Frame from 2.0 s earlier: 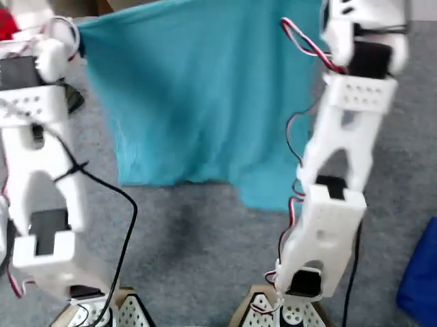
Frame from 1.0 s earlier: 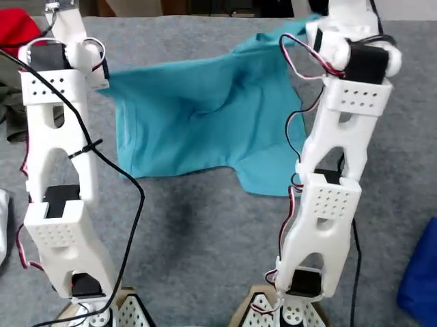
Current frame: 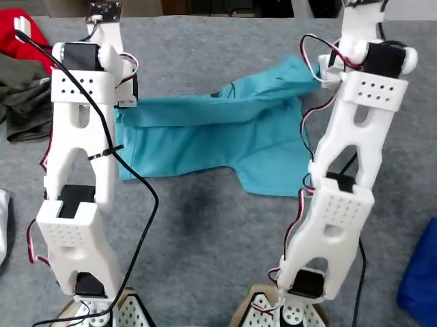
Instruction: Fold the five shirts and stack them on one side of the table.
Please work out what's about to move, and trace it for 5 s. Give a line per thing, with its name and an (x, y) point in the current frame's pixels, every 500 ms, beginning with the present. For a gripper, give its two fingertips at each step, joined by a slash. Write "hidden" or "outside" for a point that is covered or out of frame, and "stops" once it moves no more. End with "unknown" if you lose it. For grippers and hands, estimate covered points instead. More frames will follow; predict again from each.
turquoise T-shirt: (225, 133) (225, 136) (225, 138) (226, 138) (224, 139) (223, 140) (225, 140) (224, 142) (229, 142) (230, 145) (228, 147)
left gripper: (130, 109)/(123, 110) (129, 126)/(122, 127) (134, 142)/(127, 142) (142, 156)/(135, 157) (145, 139)/(130, 144) (148, 122)/(124, 132) (154, 115)/(128, 125) (158, 120)/(143, 123) (156, 110)/(150, 111) (152, 115)/(146, 116) (158, 123)/(148, 123)
right gripper: (321, 80)/(328, 81) (302, 114)/(309, 116) (295, 136)/(301, 138) (296, 150)/(302, 152) (297, 151)/(303, 153) (298, 153)/(304, 155) (309, 170)/(315, 173) (312, 174)/(318, 177) (349, 149)/(354, 152) (336, 159)/(342, 162) (318, 170)/(324, 173)

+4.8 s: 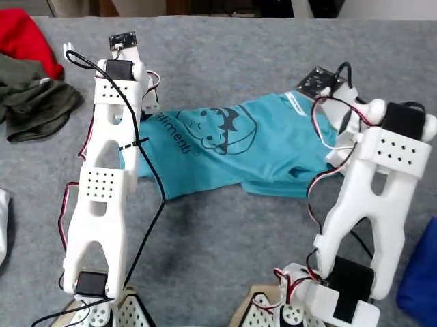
turquoise T-shirt: (230, 146) (224, 149) (231, 153) (228, 152) (223, 149) (222, 148) (223, 147) (223, 146) (223, 145) (220, 141) (218, 138)
left gripper: (150, 119)/(143, 119) (170, 129)/(154, 129) (165, 149)/(152, 146) (163, 158)/(152, 153) (150, 156)/(139, 152) (142, 154)/(130, 151) (143, 148)/(132, 146) (145, 138)/(136, 138) (146, 129)/(139, 129) (137, 107)/(130, 109) (134, 98)/(124, 101)
right gripper: (328, 165)/(334, 168) (303, 176)/(309, 180) (309, 205)/(315, 208) (282, 197)/(307, 187) (277, 159)/(333, 146) (318, 76)/(392, 90) (325, 49)/(391, 71) (303, 75)/(349, 87) (281, 102)/(307, 103) (280, 106)/(306, 106) (277, 115)/(302, 115)

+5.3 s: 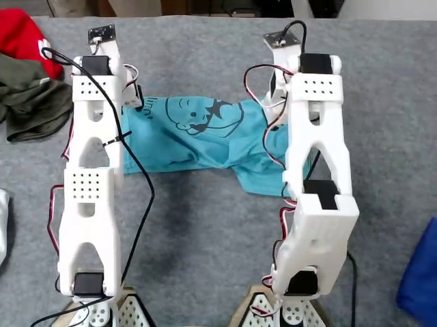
turquoise T-shirt: (219, 139) (219, 139) (218, 139) (218, 139) (218, 139) (218, 139) (218, 139) (218, 139) (219, 139) (221, 142) (226, 150)
left gripper: (140, 111)/(125, 114) (152, 115)/(136, 117) (154, 116)/(138, 117) (154, 116)/(138, 117) (154, 116)/(138, 117) (154, 116)/(138, 117) (154, 116)/(138, 117) (154, 116)/(138, 117) (152, 116)/(136, 117) (150, 116)/(134, 117) (142, 114)/(126, 117)
right gripper: (274, 125)/(298, 125) (272, 141)/(294, 141) (278, 137)/(300, 136) (288, 133)/(306, 132) (287, 132)/(301, 133) (286, 134)/(297, 135) (287, 132)/(294, 134) (292, 123)/(299, 125) (300, 146)/(306, 148) (295, 189)/(302, 192) (314, 178)/(331, 186)

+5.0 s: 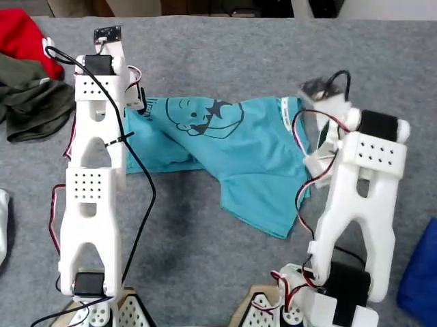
left gripper: (142, 114)/(126, 117) (132, 131)/(116, 131) (139, 142)/(126, 140) (139, 142)/(126, 140) (139, 142)/(126, 140) (139, 147)/(126, 143) (141, 127)/(127, 124) (150, 159)/(139, 154) (143, 155)/(133, 151) (137, 152)/(126, 147) (138, 141)/(129, 138)
right gripper: (314, 178)/(331, 186) (297, 147)/(318, 151) (300, 151)/(319, 146) (294, 132)/(307, 124) (293, 114)/(305, 108) (302, 116)/(314, 110) (296, 99)/(309, 94) (266, 104)/(279, 96) (273, 105)/(284, 98) (280, 105)/(289, 99) (282, 114)/(291, 110)

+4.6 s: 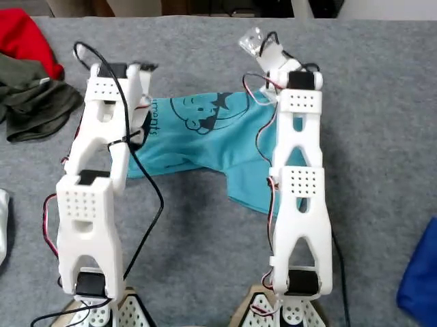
turquoise T-shirt: (226, 141) (225, 141) (224, 142) (225, 141) (226, 141) (226, 141) (224, 131) stops
left gripper: (135, 151)/(125, 146) (139, 139)/(130, 136) (143, 126)/(134, 125) (141, 123)/(133, 123) (144, 129)/(136, 127) (152, 140)/(142, 136) (152, 142)/(142, 138) (152, 142)/(142, 138) (150, 140)/(140, 136) (147, 147)/(138, 144) (144, 169)/(135, 166)
right gripper: (281, 106)/(290, 99) (282, 116)/(292, 112) (283, 126)/(293, 125) (285, 147)/(294, 147) (283, 139)/(291, 137) (275, 119)/(283, 114) (272, 104)/(279, 98) (275, 97)/(283, 91) (294, 124)/(303, 113) (304, 146)/(312, 133) (300, 163)/(307, 151)

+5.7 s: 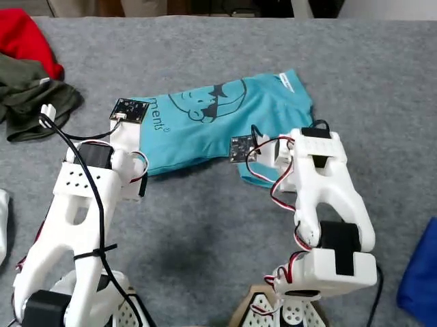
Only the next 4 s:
right gripper: (295, 187)/(300, 176) (300, 174)/(304, 165) (304, 161)/(309, 154) (302, 135)/(307, 129) (299, 113)/(303, 106) (300, 119)/(306, 102) (297, 148)/(304, 129) (294, 170)/(300, 150) (280, 168)/(286, 148)

